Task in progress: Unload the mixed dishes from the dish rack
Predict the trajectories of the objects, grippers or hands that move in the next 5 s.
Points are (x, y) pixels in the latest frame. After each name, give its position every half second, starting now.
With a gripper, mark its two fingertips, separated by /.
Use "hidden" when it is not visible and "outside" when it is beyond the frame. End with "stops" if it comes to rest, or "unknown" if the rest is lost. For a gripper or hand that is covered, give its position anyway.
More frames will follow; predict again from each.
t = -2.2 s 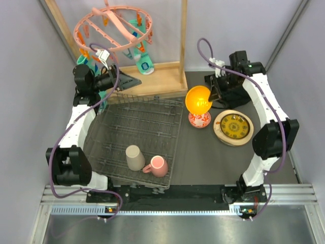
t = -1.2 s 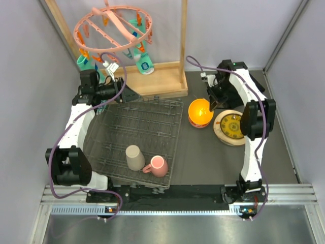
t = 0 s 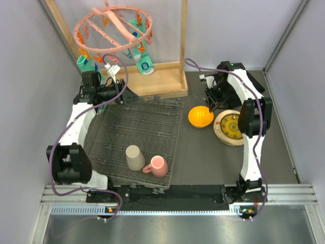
beige cup: (135, 158) (135, 158) (135, 158) (135, 158) (135, 158) (135, 158) (136, 156) (137, 150) (138, 144) (150, 122) (161, 99)
robot's left gripper: (138, 98)/(142, 99) (137, 99)/(142, 99) (132, 105)/(138, 106) (124, 117)/(134, 127) (124, 136)/(131, 151) (129, 143)/(135, 159) (129, 142)/(136, 157) (132, 144)/(137, 155) (132, 137)/(137, 148) (138, 112)/(146, 123) (151, 78)/(152, 80)
robot's right gripper: (211, 112)/(212, 111) (210, 115)/(213, 114) (211, 113)/(215, 111) (211, 99)/(220, 93) (210, 104)/(221, 97) (210, 107)/(221, 99) (210, 108)/(221, 101) (210, 111)/(221, 104) (210, 111)/(221, 103) (207, 96)/(219, 88) (196, 94)/(206, 80)

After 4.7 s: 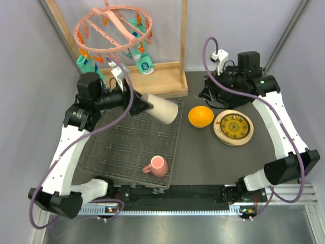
beige cup: (160, 108) (162, 92) (163, 84) (163, 85) (163, 85) (163, 85) (165, 86) (181, 93) (205, 108) (214, 122) (212, 128)
robot's left gripper: (146, 97)/(153, 104) (151, 78)/(149, 78) (151, 77)/(147, 77) (152, 79)/(148, 78) (153, 82)/(150, 80) (153, 82)/(150, 79) (154, 84)/(151, 80) (140, 79)/(138, 75) (129, 87)/(137, 86) (121, 99)/(133, 101) (118, 101)/(131, 104)
robot's right gripper: (199, 95)/(209, 84) (195, 92)/(205, 77) (190, 92)/(198, 78) (184, 87)/(190, 73) (176, 87)/(180, 76) (175, 79)/(175, 79) (175, 81)/(175, 81) (192, 83)/(192, 83) (217, 105)/(217, 105) (224, 118)/(224, 118) (219, 123)/(219, 123)

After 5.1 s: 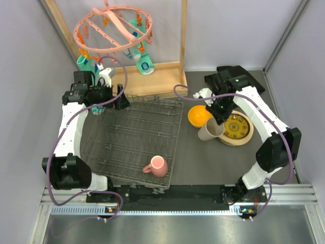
robot's left gripper: (118, 102)/(131, 105) (118, 103)/(131, 106) (118, 104)/(130, 108) (118, 104)/(130, 108) (118, 105)/(130, 109) (118, 105)/(131, 109) (130, 117)/(141, 126) (136, 146)/(141, 162) (145, 151)/(148, 167) (147, 154)/(149, 170) (148, 158)/(149, 167)
robot's right gripper: (219, 123)/(219, 123) (216, 126)/(216, 126) (214, 127)/(214, 127) (213, 126)/(214, 125) (212, 126)/(212, 125) (210, 125)/(213, 121) (208, 122)/(212, 114) (207, 113)/(212, 104) (216, 109)/(222, 100) (217, 112)/(223, 104) (217, 116)/(222, 108)

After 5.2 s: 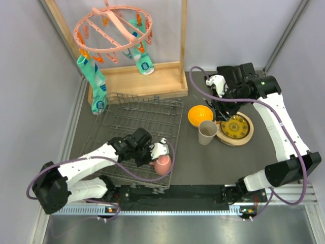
pink mug: (161, 165) (163, 163) (163, 163) (164, 162) (164, 159) (166, 143) (168, 111) (171, 91) (170, 87) stops
robot's left gripper: (148, 160)/(149, 163) (149, 160)/(149, 162) (152, 157)/(153, 166) (154, 161)/(154, 164) (153, 161)/(154, 163) (157, 142)/(158, 144) (162, 119)/(162, 120) (170, 101)/(170, 101) stops
robot's right gripper: (217, 119)/(222, 112) (217, 121)/(223, 114) (217, 124)/(223, 117) (218, 128)/(223, 120) (218, 130)/(223, 123) (215, 125)/(220, 118) (209, 110)/(214, 103) (204, 92)/(210, 84) (192, 88)/(197, 80) (185, 90)/(189, 82) (178, 87)/(182, 80)

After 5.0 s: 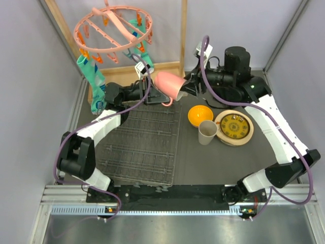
pink mug: (170, 87) (167, 83) (165, 81) (163, 83) (165, 89) (172, 92) (200, 99) (224, 122) (232, 143) (232, 153) (225, 149)
robot's left gripper: (171, 99)/(170, 99) (170, 96)/(169, 95) (169, 94)/(168, 93) (171, 98)/(168, 96) (172, 103)/(167, 101) (168, 101)/(163, 99) (155, 93)/(151, 94) (144, 95)/(148, 95) (132, 100)/(143, 103) (129, 102)/(141, 106) (128, 103)/(141, 107)
robot's right gripper: (178, 87)/(182, 80) (174, 82)/(176, 78) (172, 77)/(173, 75) (169, 76)/(170, 75) (166, 81)/(167, 80) (174, 84)/(175, 83) (204, 88)/(204, 87) (232, 108)/(233, 107) (237, 136)/(238, 135) (236, 146)/(236, 145) (229, 142)/(229, 142)

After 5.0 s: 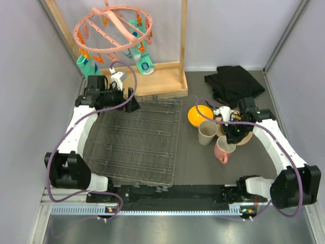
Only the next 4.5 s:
robot's left gripper: (128, 103)/(141, 107) (128, 103)/(141, 107) (128, 103)/(141, 107) (128, 104)/(141, 108) (128, 105)/(141, 108) (128, 105)/(141, 109) (128, 105)/(141, 109) (129, 105)/(141, 109) (128, 106)/(141, 110) (120, 105)/(135, 108)
robot's right gripper: (228, 142)/(229, 141) (228, 137)/(228, 136) (228, 140)/(228, 139) (227, 138)/(227, 138) (227, 138)/(228, 138) (226, 138)/(227, 138) (226, 139)/(227, 138) (226, 139)/(228, 137) (226, 134)/(232, 129) (231, 116)/(249, 106)

